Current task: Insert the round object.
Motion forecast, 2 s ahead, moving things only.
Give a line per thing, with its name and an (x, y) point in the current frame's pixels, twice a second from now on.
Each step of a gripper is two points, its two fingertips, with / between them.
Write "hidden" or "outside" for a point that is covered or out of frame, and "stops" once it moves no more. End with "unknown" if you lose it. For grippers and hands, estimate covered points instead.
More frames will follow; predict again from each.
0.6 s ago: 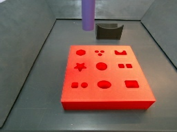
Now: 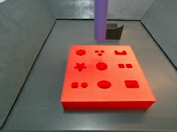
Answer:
purple cylinder: (101, 12) (106, 19) (106, 32) (104, 39) (101, 46)
robot gripper: outside (100, 2)/(115, 1) (99, 21)/(115, 20) (98, 30)/(113, 30) (95, 37)/(110, 37)

